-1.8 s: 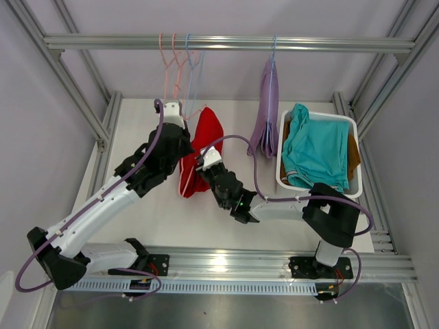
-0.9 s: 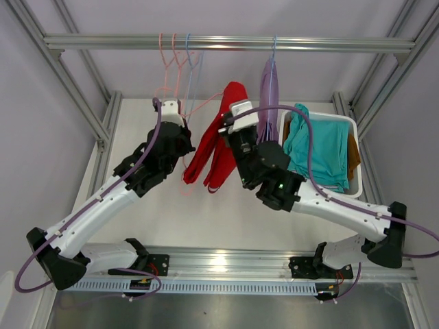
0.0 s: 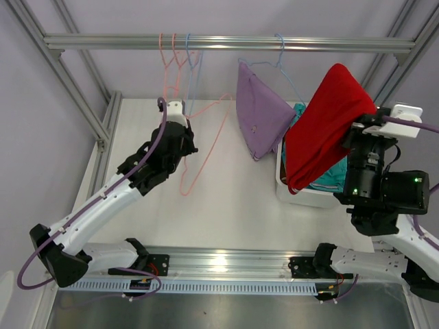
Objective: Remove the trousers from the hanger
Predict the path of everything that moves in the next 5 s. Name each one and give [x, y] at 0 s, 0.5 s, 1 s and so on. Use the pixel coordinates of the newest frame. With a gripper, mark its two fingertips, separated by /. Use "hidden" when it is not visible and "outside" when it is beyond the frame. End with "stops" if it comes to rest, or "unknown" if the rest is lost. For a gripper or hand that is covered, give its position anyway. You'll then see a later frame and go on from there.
red trousers: [325, 125] [396, 168] [346, 170] [337, 159] [329, 151] [322, 146] [320, 143] [313, 146] stops
pink wire hanger: [198, 136] [202, 138] [205, 140] [205, 141] [206, 141] [207, 147] [215, 180] [235, 203] stops
robot's left gripper: [192, 133]/[192, 133] [196, 136]/[196, 136] [199, 137]/[199, 137] [200, 138]/[200, 138] [200, 137]/[200, 137] [202, 138]/[202, 138] [203, 137]/[205, 138] [204, 138]/[206, 138] [203, 138]/[208, 138] [201, 138]/[212, 140] [214, 141]/[230, 148]
robot's right gripper: [366, 104]/[369, 105] [421, 132]/[423, 133] [378, 135]/[381, 136] [335, 120]/[337, 120] [319, 110]/[321, 111] [303, 118]/[314, 121] [314, 97]/[333, 104] [327, 107]/[336, 110] [319, 157]/[319, 157] [323, 150]/[323, 150] [319, 146]/[324, 148]

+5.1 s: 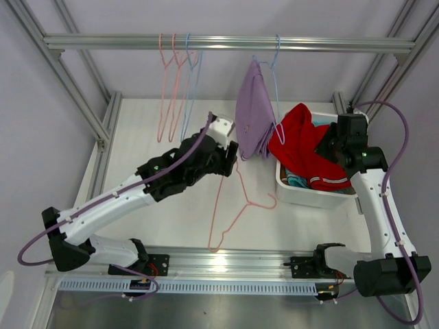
robot's left gripper: [220, 150]/[236, 158] [219, 193]/[230, 204] [223, 207]/[233, 220] [227, 215]/[235, 226] [235, 223]/[236, 225] [235, 226]/[235, 226] [230, 227]/[230, 227] [223, 229]/[223, 229] [222, 228]/[228, 236] [215, 233]/[221, 240] [212, 236]/[217, 242]
robot's right gripper: [316, 148]/[322, 151] [312, 157]/[320, 161] [309, 159]/[319, 164] [308, 160]/[319, 165] [309, 160]/[322, 165] [309, 160]/[322, 166] [308, 161]/[321, 166] [295, 165]/[308, 169] [289, 177]/[303, 180] [282, 191]/[296, 192] [281, 194]/[295, 195]

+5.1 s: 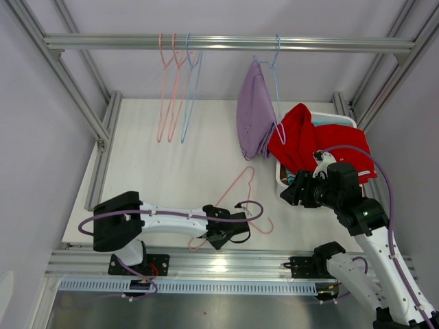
robot's left gripper: [212, 236]/[217, 242] [217, 240]/[218, 241] [219, 241]/[219, 241] [221, 239]/[221, 239] [221, 239]/[221, 239] [210, 233]/[219, 240] [203, 231]/[212, 237] [210, 233]/[218, 237] [212, 232]/[221, 237] [213, 230]/[221, 234] [212, 230]/[219, 232]
robot's right gripper: [281, 194]/[295, 195] [281, 194]/[295, 195] [282, 195]/[296, 195] [281, 199]/[294, 200] [276, 219]/[287, 220] [270, 224]/[282, 226] [265, 222]/[281, 226] [260, 209]/[274, 215] [262, 209]/[279, 216] [263, 209]/[282, 217] [259, 213]/[280, 221]

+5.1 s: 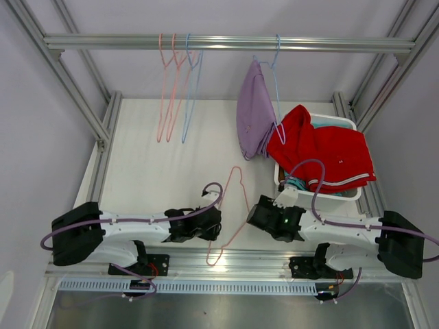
pink wire hanger: [235, 215] [235, 215] [235, 215] [235, 215] [234, 215] [233, 215] [227, 214] [216, 214] [213, 214] [217, 216] [220, 217]
robot's left gripper: [212, 230]/[218, 232] [211, 230]/[217, 232] [208, 232]/[214, 233] [194, 232]/[200, 232] [188, 231]/[195, 232] [189, 230]/[197, 231] [189, 229]/[197, 230] [189, 229]/[197, 230] [190, 231]/[196, 232] [195, 238]/[200, 239] [196, 237]/[203, 239]
robot's right gripper: [258, 216]/[279, 223] [262, 234]/[285, 241] [264, 231]/[285, 241] [259, 231]/[281, 240] [247, 230]/[270, 235] [226, 226]/[245, 229] [225, 228]/[227, 228] [215, 226]/[217, 226] [228, 228]/[240, 228] [240, 222]/[253, 224] [240, 218]/[253, 220]

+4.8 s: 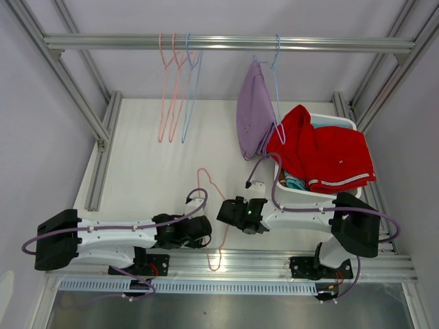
pink wire hanger: [219, 217] [221, 217] [222, 217] [222, 219] [221, 222] [224, 226] [230, 231] stops
robot's left gripper: [195, 238]/[202, 239] [199, 237]/[207, 238] [199, 237]/[206, 238] [198, 239]/[205, 240] [197, 240]/[204, 242] [189, 244]/[197, 246] [190, 242]/[199, 244] [189, 232]/[201, 236] [193, 224]/[206, 231] [195, 224]/[209, 230] [198, 226]/[212, 233]
robot's right gripper: [240, 218]/[253, 221] [245, 214]/[258, 218] [242, 207]/[255, 212] [241, 203]/[252, 207] [243, 204]/[244, 205] [242, 204]/[243, 204] [243, 205]/[243, 205] [243, 204]/[243, 204] [242, 201]/[242, 201] [242, 203]/[242, 203] [241, 205]/[241, 205]

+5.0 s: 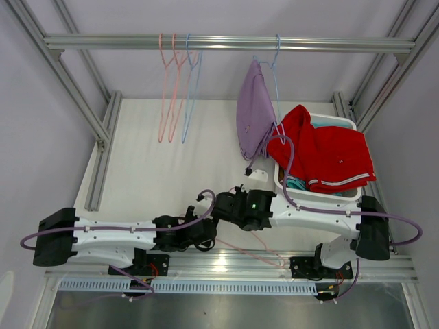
pink wire hanger: [233, 232] [232, 232] [232, 232] [232, 232] [232, 232] [228, 225] [231, 213] [239, 207] [237, 207] [242, 208] [244, 209]
robot's left gripper: [198, 226]/[212, 233] [199, 225]/[213, 232] [193, 232]/[205, 238] [193, 238]/[207, 242] [192, 238]/[206, 242] [199, 233]/[213, 237] [203, 230]/[216, 234] [200, 230]/[213, 234] [198, 232]/[212, 236] [191, 225]/[204, 228] [178, 203]/[194, 208]
robot's right gripper: [241, 205]/[241, 205] [242, 204]/[242, 204] [244, 211]/[264, 214] [256, 229]/[278, 232] [257, 243]/[278, 246] [237, 239]/[255, 241] [220, 240]/[235, 244] [216, 238]/[225, 242] [221, 245]/[221, 245] [236, 256]/[236, 256] [245, 242]/[245, 242]

